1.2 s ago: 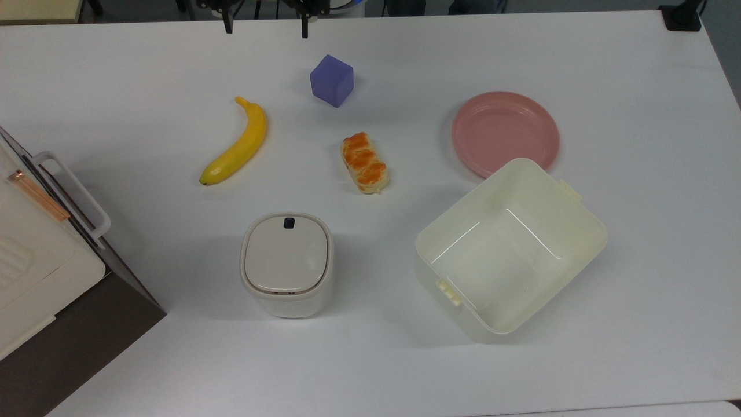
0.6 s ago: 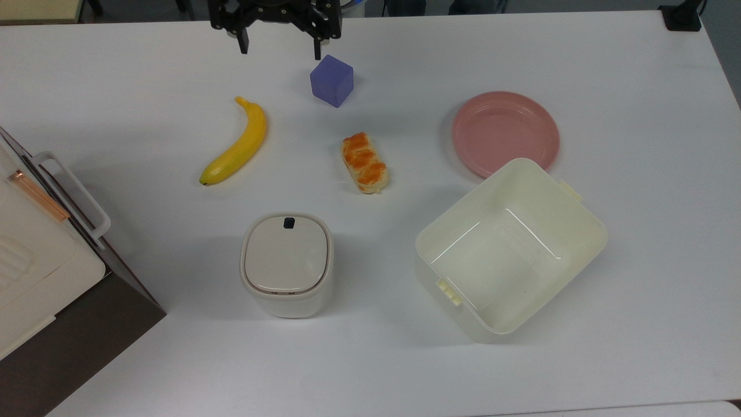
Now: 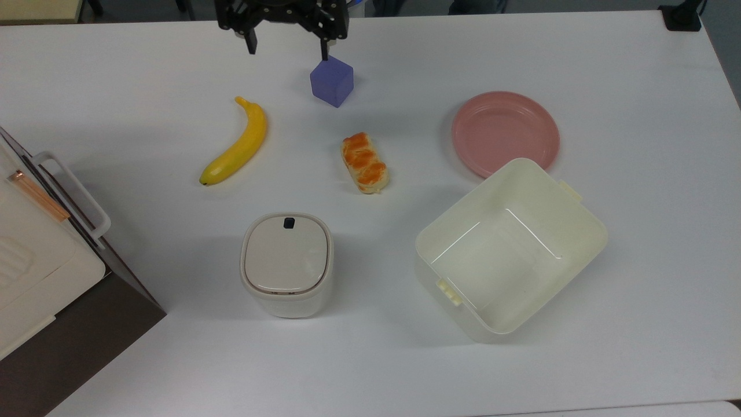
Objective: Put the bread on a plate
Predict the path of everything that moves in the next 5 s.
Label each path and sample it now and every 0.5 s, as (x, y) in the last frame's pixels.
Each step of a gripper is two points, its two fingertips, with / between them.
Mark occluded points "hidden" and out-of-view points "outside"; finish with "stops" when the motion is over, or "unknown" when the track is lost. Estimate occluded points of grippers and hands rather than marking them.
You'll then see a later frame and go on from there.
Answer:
toasted bread: (365, 162) (365, 162) (365, 162) (365, 162) (365, 162) (365, 162) (365, 162) (365, 162) (371, 158) (392, 148) (487, 113)
gripper: (257, 49)/(322, 55) (245, 59)/(309, 66) (242, 52)/(307, 57) (233, 37)/(299, 42) (235, 59)/(299, 58) (279, 97)/(339, 85) (318, 146)/(369, 131) (345, 165)/(390, 151) (340, 176)/(379, 165) (373, 158)/(396, 153) (492, 111)/(514, 107)

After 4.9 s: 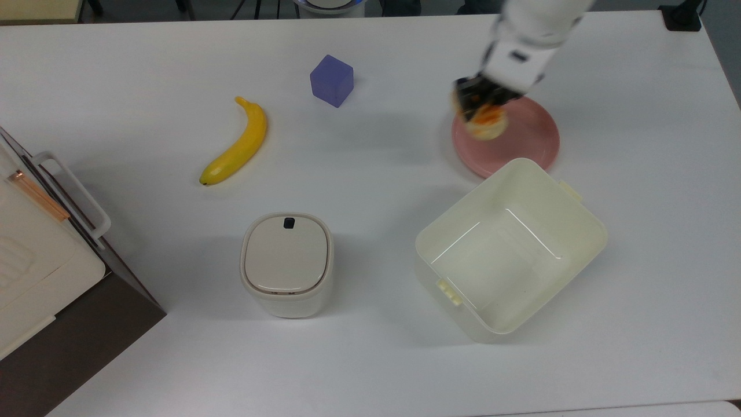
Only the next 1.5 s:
toasted bread: (479, 110) (513, 123) (518, 133) (518, 133)
gripper: (467, 119)/(489, 114) (505, 131)/(529, 128) (501, 128)/(546, 125) (394, 67)/(452, 77)

